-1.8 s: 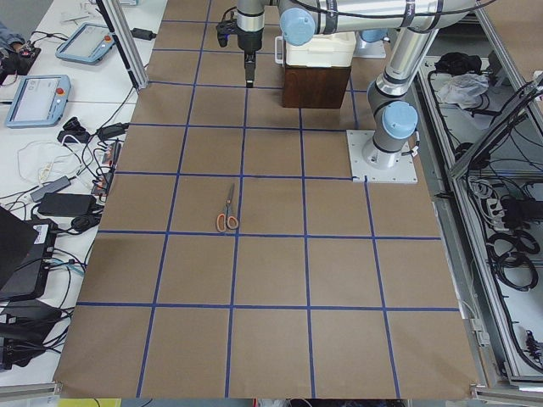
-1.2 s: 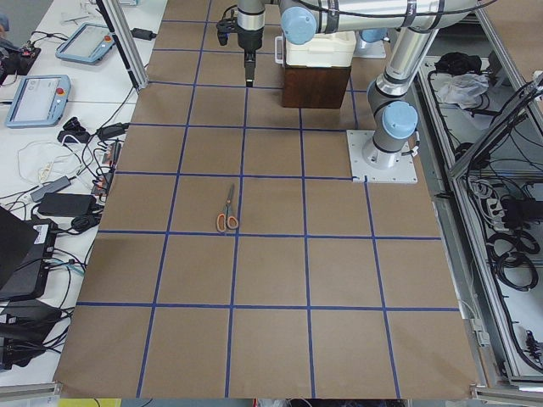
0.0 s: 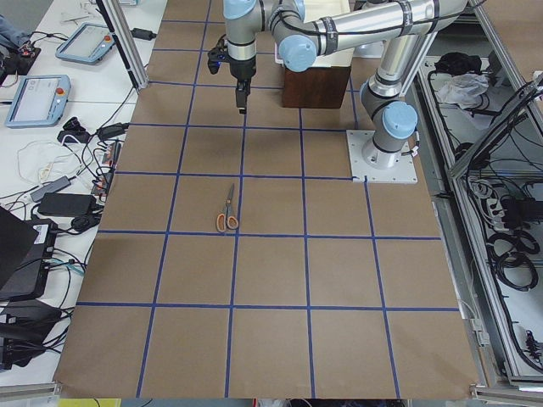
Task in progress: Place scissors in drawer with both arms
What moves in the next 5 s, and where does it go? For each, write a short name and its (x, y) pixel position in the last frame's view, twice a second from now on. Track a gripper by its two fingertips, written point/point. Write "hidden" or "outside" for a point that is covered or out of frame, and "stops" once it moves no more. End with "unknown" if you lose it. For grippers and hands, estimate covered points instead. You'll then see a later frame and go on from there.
robot's left gripper: (244, 113)/(247, 95) (237, 127)/(250, 110) (237, 138)/(260, 127) (230, 158)/(255, 152) (218, 178)/(243, 177) (214, 198)/(239, 199) (213, 206)/(236, 210) (215, 208)/(238, 211) (217, 209)/(240, 211) (220, 210)/(236, 212) (223, 211)/(232, 212)
robot's right gripper: outside (239, 13)/(254, 4) (243, 32)/(260, 23) (247, 42)/(266, 33) (252, 47)/(270, 39) (254, 53)/(272, 44) (257, 54)/(276, 45) (260, 56)/(278, 47) (261, 59)/(279, 49) stops

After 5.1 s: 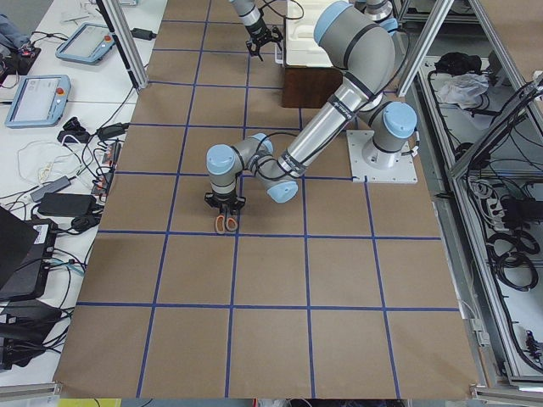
orange-handled scissors: (227, 212) (218, 200) (210, 188) (202, 176) (206, 131) (215, 94) (234, 78) (245, 68) stops
wooden drawer with white handle: (305, 56) (303, 56) (302, 56) (300, 56) (297, 56) (294, 56) (291, 56) (287, 56) (283, 56) (279, 56) (275, 56)
robot's left gripper: (222, 211)/(232, 212) (217, 209)/(226, 210) (212, 203)/(221, 205) (199, 180)/(208, 182) (195, 137)/(205, 138) (210, 93)/(219, 93) (233, 75)/(242, 74) (243, 72)/(252, 71) stops
robot's right gripper: (263, 61)/(280, 51) (263, 62)/(280, 52) (259, 63)/(276, 54) (255, 62)/(273, 54) (252, 62)/(270, 54) (248, 63)/(266, 56) (244, 64)/(262, 57) (241, 62)/(259, 55) (238, 61)/(256, 55) (235, 61)/(253, 54) (231, 62)/(250, 55)

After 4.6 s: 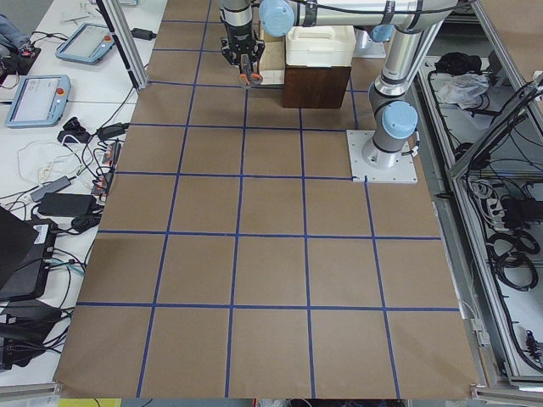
orange-handled scissors: (246, 69) (246, 69) (246, 69) (246, 69) (246, 69) (246, 69) (245, 69) (245, 67) (244, 64) (243, 61) (246, 53)
wooden drawer with white handle: (278, 56) (275, 56) (271, 56) (268, 56) (265, 56) stops
robot's left gripper: (242, 73)/(251, 72) (242, 73)/(252, 72) (242, 74)/(251, 72) (242, 74)/(251, 72) (241, 74)/(251, 72) (241, 74)/(250, 73) (241, 74)/(250, 73) (241, 74)/(250, 73) (241, 74)/(250, 72) (239, 69)/(248, 68) (240, 56)/(249, 57)
robot's right gripper: (235, 61)/(253, 54) (231, 62)/(249, 55) (228, 62)/(246, 55) (225, 61)/(244, 55) (224, 62)/(242, 56) (220, 62)/(239, 56) (218, 62)/(236, 56) (217, 61)/(235, 55) (219, 50)/(238, 45) (223, 19)/(239, 10) outside

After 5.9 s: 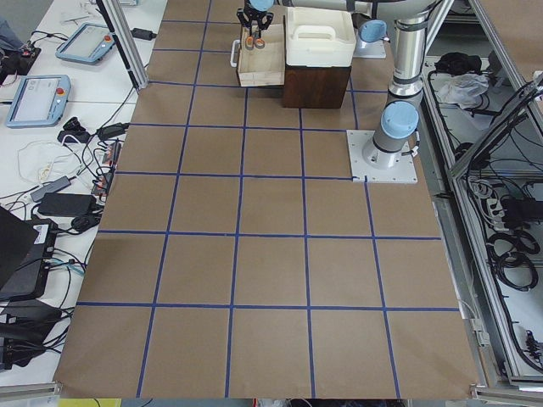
orange-handled scissors: (255, 34) (256, 39) (258, 44) (262, 46) (265, 53) (266, 59) stops
robot's left gripper: (252, 37)/(259, 38) (254, 43)/(262, 44) (257, 47)/(264, 48) (260, 49)/(267, 49) (262, 49)/(270, 49) (255, 43)/(270, 44) (248, 35)/(267, 38) (234, 38)/(255, 41) (224, 41)/(245, 42) (234, 43)/(249, 38) (239, 46)/(248, 35)

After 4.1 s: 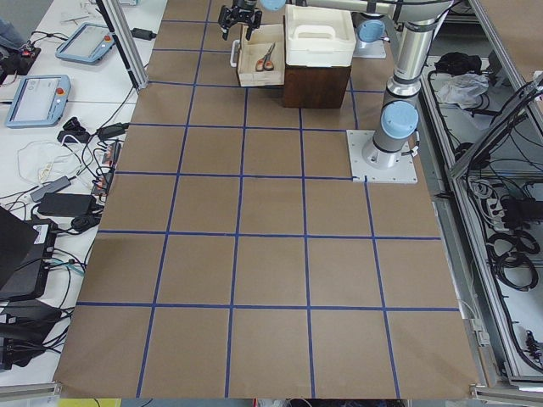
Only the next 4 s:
robot's left gripper: (227, 41)/(247, 40) (235, 44)/(249, 38) (242, 47)/(250, 34) (251, 54)/(256, 38) (253, 55)/(257, 39) stops

